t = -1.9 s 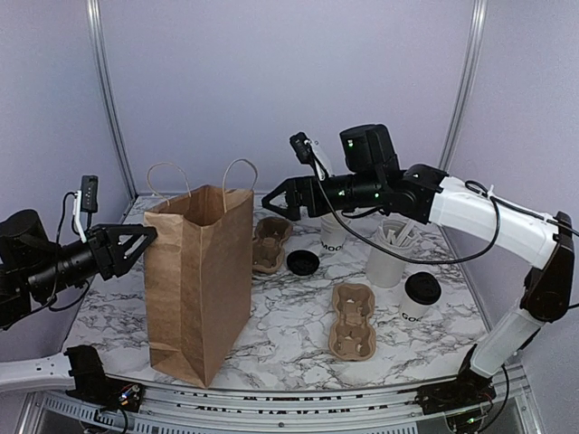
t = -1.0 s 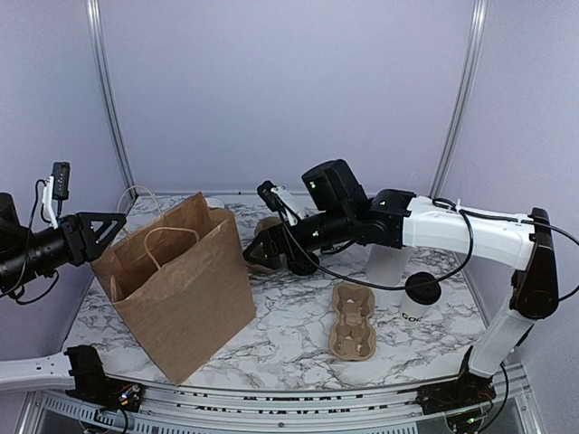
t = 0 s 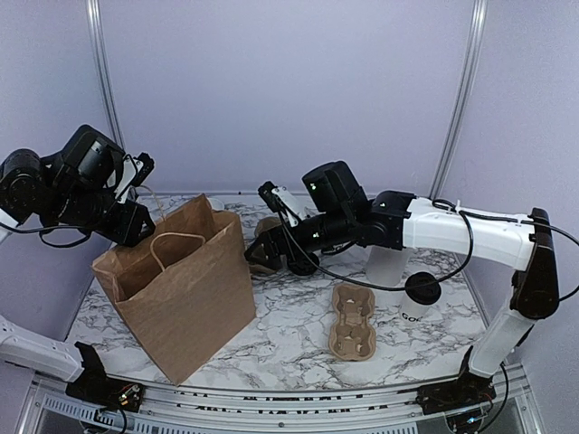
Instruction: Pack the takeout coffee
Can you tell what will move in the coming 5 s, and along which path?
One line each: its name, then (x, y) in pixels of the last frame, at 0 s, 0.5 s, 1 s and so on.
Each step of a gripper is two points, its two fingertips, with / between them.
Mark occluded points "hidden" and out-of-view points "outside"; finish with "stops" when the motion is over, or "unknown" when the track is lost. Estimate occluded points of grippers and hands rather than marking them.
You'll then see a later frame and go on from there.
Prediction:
brown paper bag: (179, 288) (181, 288) (201, 270) (210, 259) (207, 256) (202, 252) (195, 248) (186, 242) (181, 243) (184, 254) (187, 263)
cardboard cup carrier: (353, 322) (353, 322) (353, 322) (353, 322) (353, 322) (353, 322) (353, 322) (340, 321) (330, 320) stops
robot's left gripper: (135, 222)/(152, 229) (156, 229)/(159, 230) (172, 219)/(172, 219) (182, 207)/(182, 207) (185, 210)/(185, 210) (174, 202)/(174, 202) (169, 200)/(169, 200) (157, 195)/(157, 195) (152, 196)/(152, 196) (157, 208)/(157, 208) (167, 215)/(167, 215)
robot's right gripper: (246, 257)/(271, 244) (253, 259)/(278, 246) (257, 254)/(282, 241) (273, 250)/(305, 235) (318, 279)/(349, 264) (343, 322)/(370, 303) (348, 341)/(356, 335) (312, 339)/(318, 335) (295, 305)/(310, 297) (314, 322)/(338, 304) (317, 326)/(337, 310)

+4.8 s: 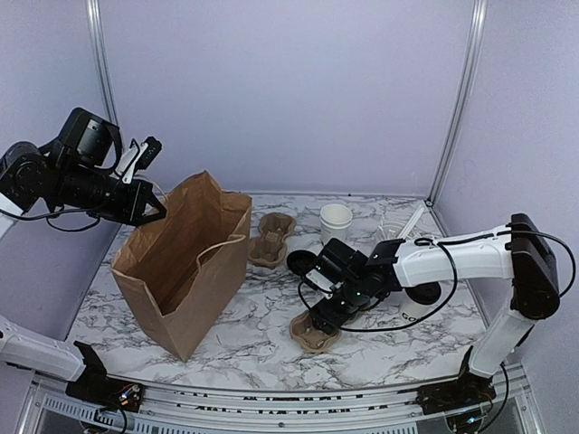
brown paper bag: (185, 262) (190, 266) (192, 263) (191, 264) (190, 264) (190, 264) (191, 265) (194, 268) (202, 271) (215, 275) (227, 275)
cardboard cup carrier: (329, 320) (326, 322) (323, 322) (323, 322) (323, 322) (321, 318) (322, 280) (326, 218) (306, 195) (258, 214) (248, 228)
robot's left gripper: (163, 213)/(163, 213) (171, 215)/(171, 215) (174, 213)/(174, 213) (175, 215)/(175, 215) (174, 214)/(174, 214) (174, 214)/(175, 215) (174, 214)/(175, 215) (177, 216)/(177, 216) (191, 223)/(191, 223) (206, 219)/(206, 219) (213, 219)/(213, 219)
robot's right gripper: (315, 325)/(337, 307) (317, 326)/(332, 314) (317, 317)/(329, 308) (315, 312)/(332, 299) (315, 328)/(334, 313) (315, 323)/(326, 314) (310, 286)/(322, 279) (321, 222)/(334, 216) (312, 147)/(326, 143) (239, 193)/(249, 187) (232, 219)/(239, 214)

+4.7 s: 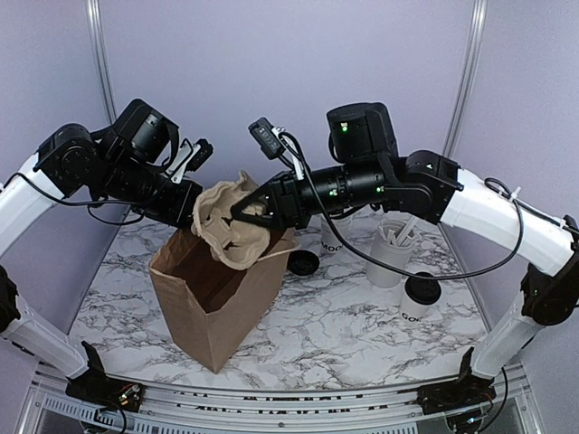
brown paper bag: (220, 276) (231, 275) (242, 275) (247, 278) (252, 280) (254, 281) (256, 283) stops
cardboard cup carrier: (242, 220) (251, 233) (266, 249) (268, 262) (270, 270) (271, 270) (269, 268) (269, 267) (270, 269) stops
robot's left gripper: (207, 218)/(207, 218) (218, 219)/(218, 220) (231, 221)/(231, 221) (240, 224)/(240, 224) (240, 225)/(241, 225) (239, 225)/(244, 226) (226, 219)/(236, 221) (233, 226)/(238, 227) (233, 224)/(233, 224) (228, 225)/(240, 228) (237, 234)/(238, 234)
robot's right gripper: (233, 212)/(241, 205) (237, 221)/(245, 216) (260, 247)/(270, 240) (257, 251)/(269, 241) (268, 258)/(279, 248) (268, 262)/(280, 251) (268, 260)/(280, 249) (267, 261)/(279, 250) (270, 263)/(281, 252) stops

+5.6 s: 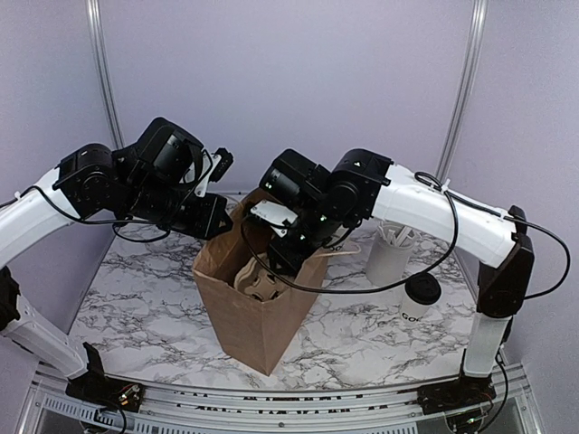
brown paper bag: (260, 282) (259, 282) (258, 281) (257, 281) (255, 276) (248, 269) (232, 263) (232, 257) (221, 264) (217, 271) (215, 274)
cardboard cup carrier: (269, 276) (267, 283) (266, 290) (264, 296) (262, 295) (253, 291) (236, 287) (239, 279) (232, 284) (231, 290) (229, 293)
robot's left gripper: (229, 225)/(230, 225) (230, 226)/(230, 226) (230, 226)/(230, 227) (230, 226)/(230, 227) (226, 223)/(227, 223) (219, 220)/(219, 220) (200, 216)/(200, 216) (197, 211)/(197, 211) (186, 219)/(186, 219) (179, 229)/(181, 228) (168, 228)/(192, 213)
robot's right gripper: (274, 271)/(285, 260) (276, 279)/(287, 268) (275, 280)/(290, 264) (269, 281)/(291, 259) (241, 250)/(269, 226) (219, 184)/(256, 166) (232, 169)/(270, 157) (272, 148)/(310, 144) (283, 152)/(321, 150) (283, 154)/(320, 152) (286, 161)/(324, 158)

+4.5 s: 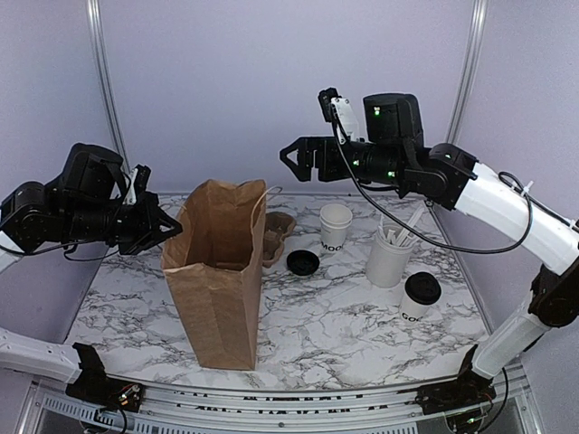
robot's left gripper: (180, 229)/(180, 228) (169, 229)/(192, 215) (160, 208)/(189, 194) (143, 180)/(168, 167) (119, 168)/(153, 153) (122, 184)/(151, 165) (126, 189)/(155, 171) stops
robot's right gripper: (283, 154)/(320, 152) (285, 161)/(323, 158) (302, 169)/(342, 166) (339, 199)/(379, 199) (399, 242)/(436, 248) (414, 278)/(450, 285) (408, 275)/(439, 279) (409, 276)/(439, 279) (409, 273)/(440, 277) (410, 281)/(439, 285) (410, 282)/(437, 285)

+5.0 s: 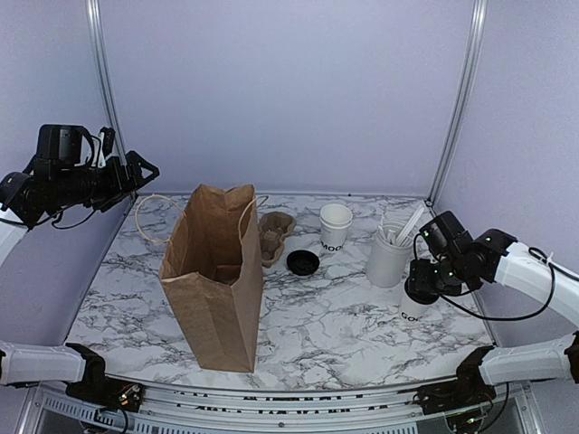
brown paper bag: (214, 274) (214, 274) (214, 274) (214, 274) (214, 274) (214, 274) (215, 274) (222, 274) (234, 277) (239, 272) (240, 269)
cardboard cup carrier: (229, 293) (229, 293) (229, 293) (229, 293) (229, 293) (229, 293) (229, 293) (233, 293) (242, 297) (245, 291) hidden
white coffee cup with black lid: (418, 297) (417, 297) (399, 296) (369, 274) (343, 218) (322, 165) (302, 150) (282, 148) (258, 175) (250, 199) (249, 219)
robot's left gripper: (129, 190)/(157, 172) (132, 192)/(159, 174) (133, 195)/(160, 177) (134, 197)/(161, 179) (136, 194)/(155, 178) (159, 224)/(175, 216) (174, 235)/(186, 232) (193, 230)/(195, 229) (209, 223)/(209, 223) (211, 218)/(211, 218) (216, 222)/(216, 222)
robot's right gripper: (410, 282)/(437, 285) (409, 282)/(435, 285) (390, 282)/(417, 282) (364, 262)/(389, 261) (341, 206)/(366, 208) (322, 138)/(348, 141) (300, 132)/(324, 134) (280, 127)/(305, 127) (254, 156)/(278, 151) (250, 185)/(274, 177) (244, 202)/(269, 193)

